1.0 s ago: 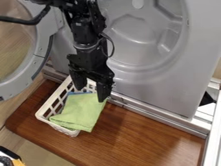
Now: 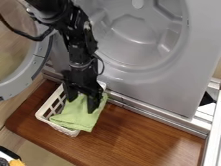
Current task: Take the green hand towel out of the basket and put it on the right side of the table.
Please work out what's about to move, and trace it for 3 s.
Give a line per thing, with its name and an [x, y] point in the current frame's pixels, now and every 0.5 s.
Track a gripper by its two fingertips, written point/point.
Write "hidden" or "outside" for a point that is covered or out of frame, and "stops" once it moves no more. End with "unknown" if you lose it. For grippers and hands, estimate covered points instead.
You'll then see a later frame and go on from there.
green hand towel: [80, 112] [78, 114] [77, 114] [79, 115] [111, 130] [129, 144] [131, 147]
black robot gripper: [70, 102]/[90, 113] [78, 111]/[89, 118] [79, 112]/[86, 117] [82, 105]/[88, 110] [114, 118]/[120, 123] [133, 134]/[139, 140] [136, 146]/[142, 151]

